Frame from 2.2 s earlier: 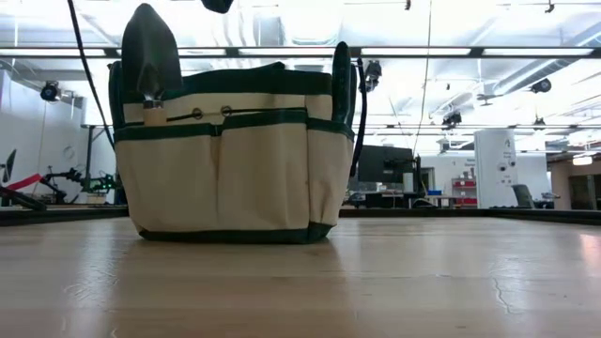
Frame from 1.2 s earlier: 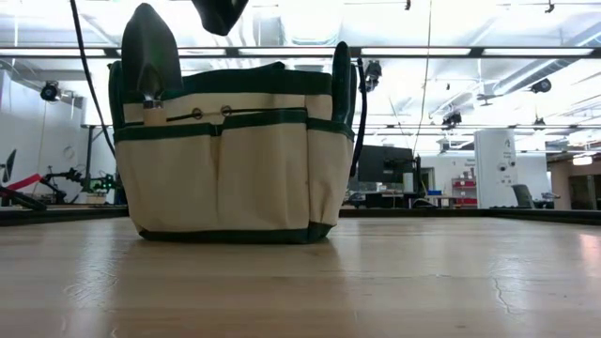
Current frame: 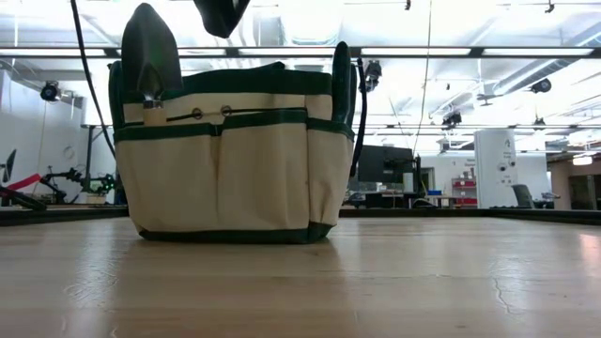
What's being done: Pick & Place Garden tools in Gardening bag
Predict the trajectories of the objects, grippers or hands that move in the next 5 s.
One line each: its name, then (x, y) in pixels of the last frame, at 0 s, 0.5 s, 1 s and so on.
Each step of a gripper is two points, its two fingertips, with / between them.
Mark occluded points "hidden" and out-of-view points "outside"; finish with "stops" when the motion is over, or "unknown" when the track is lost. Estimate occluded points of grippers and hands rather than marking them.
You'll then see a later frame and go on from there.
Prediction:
wide steel trowel with wooden handle: hidden hidden hidden hidden hidden hidden hidden hidden hidden (430, 24) (390, 24)
robot's left gripper: outside outside outside outside outside outside outside outside outside (287, 9)/outside outside

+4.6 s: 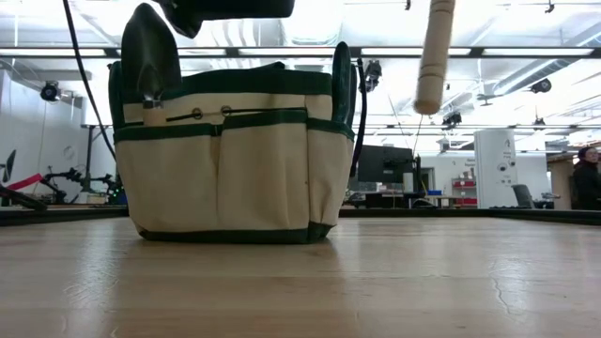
wide steel trowel with wooden handle: (439, 28) (377, 23) (275, 19) (276, 50) (278, 82) (280, 106) (277, 98) stops
robot's left gripper: (286, 8)/outside outside outside outside outside outside outside outside (157, 14)/(157, 14) (130, 28)/(130, 28) (116, 13)/(115, 12)
robot's right gripper: outside outside outside outside (285, 3)/(285, 3) (277, 38)/(277, 38) outside outside outside (512, 20)/(512, 20) outside

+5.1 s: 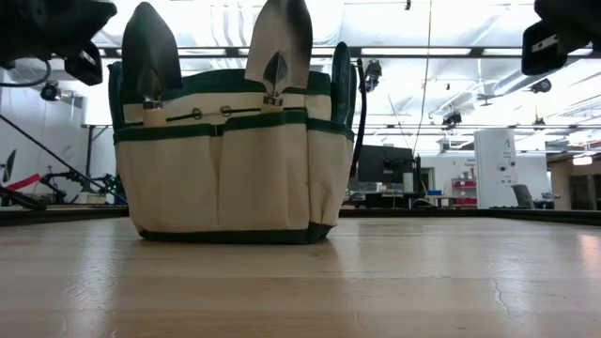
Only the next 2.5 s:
robot's left gripper: (116, 17)/(115, 15) (122, 28)/(121, 27) stops
robot's right gripper: (539, 2)/(539, 2) (537, 22)/(536, 22) (533, 48)/(533, 48) stops

